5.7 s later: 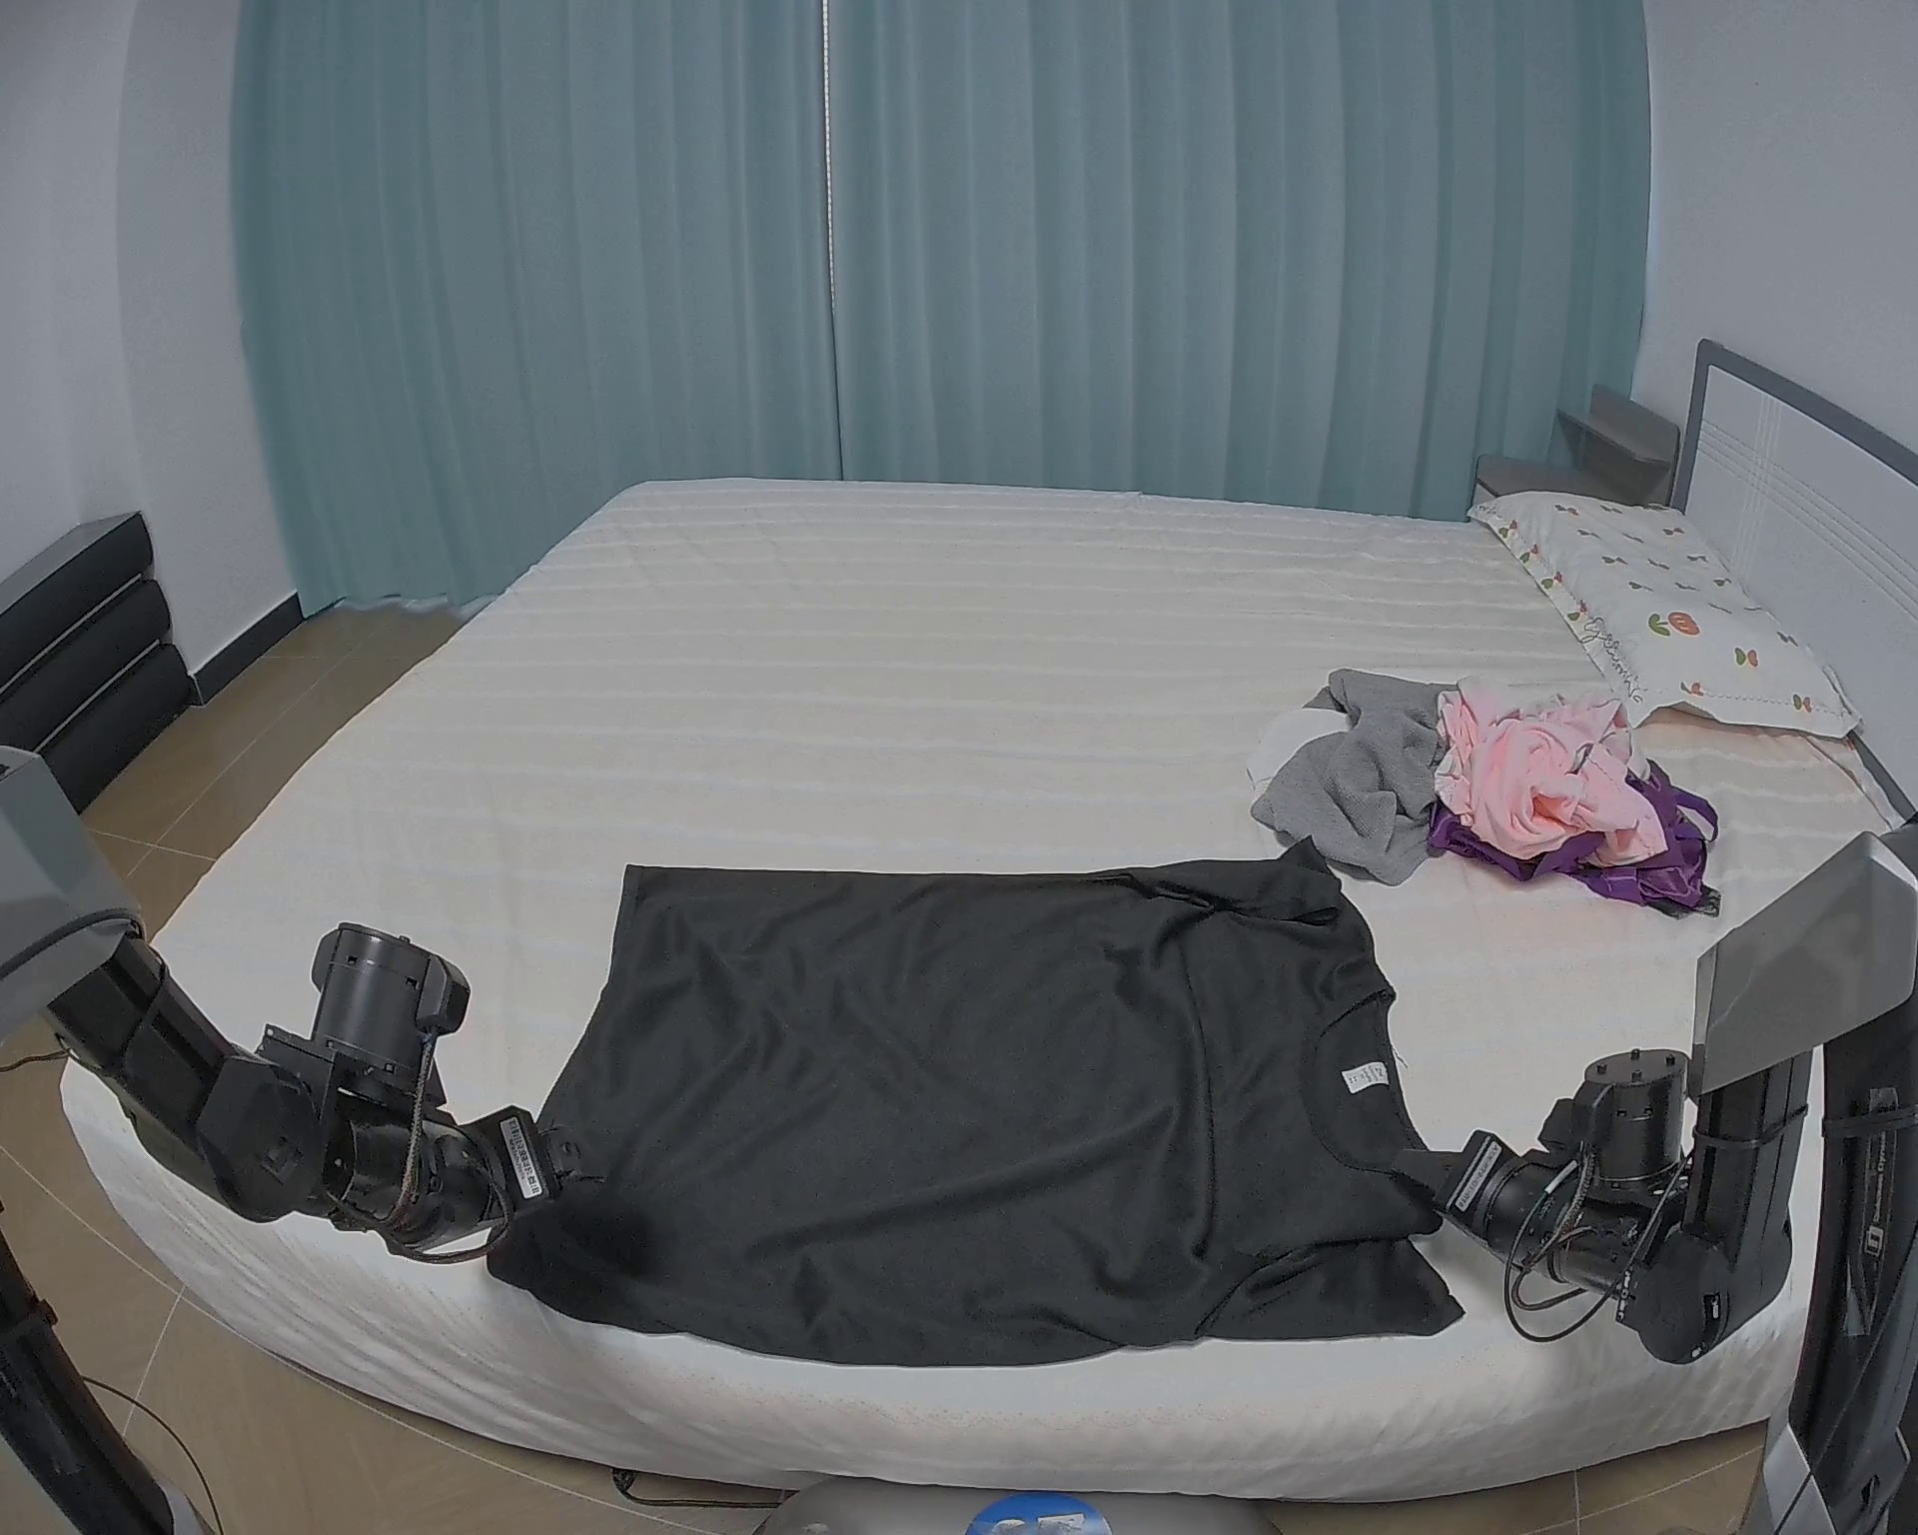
black T-shirt: (995, 1106) (995, 1103) (991, 1096) (986, 1091) (986, 1091) (988, 1092) (990, 1093) (990, 1089) (986, 1076) (989, 1073) (992, 1058)
robot's left gripper: (468, 1216)/(595, 1168) (488, 1219)/(613, 1167) (498, 1230)/(623, 1178) (500, 1235)/(626, 1184) (497, 1251)/(625, 1198) (501, 1265)/(627, 1207) (493, 1284)/(620, 1229) (493, 1303)/(620, 1253) (518, 1292)/(641, 1241) (570, 1237)/(576, 1234) (575, 1185)/(582, 1182)
robot's right gripper: (1400, 1160)/(1442, 1193) (1411, 1051)/(1415, 1055) (1369, 948)/(1373, 953) (1364, 953)/(1431, 1023) (1374, 1179)/(1447, 1221) (1355, 1277)/(1399, 1290) (1412, 1277)/(1417, 1278) (1481, 1173)/(1484, 1176) (1506, 1101)/(1509, 1104) (1498, 1084)/(1501, 1087) (1479, 1035)/(1482, 1038)

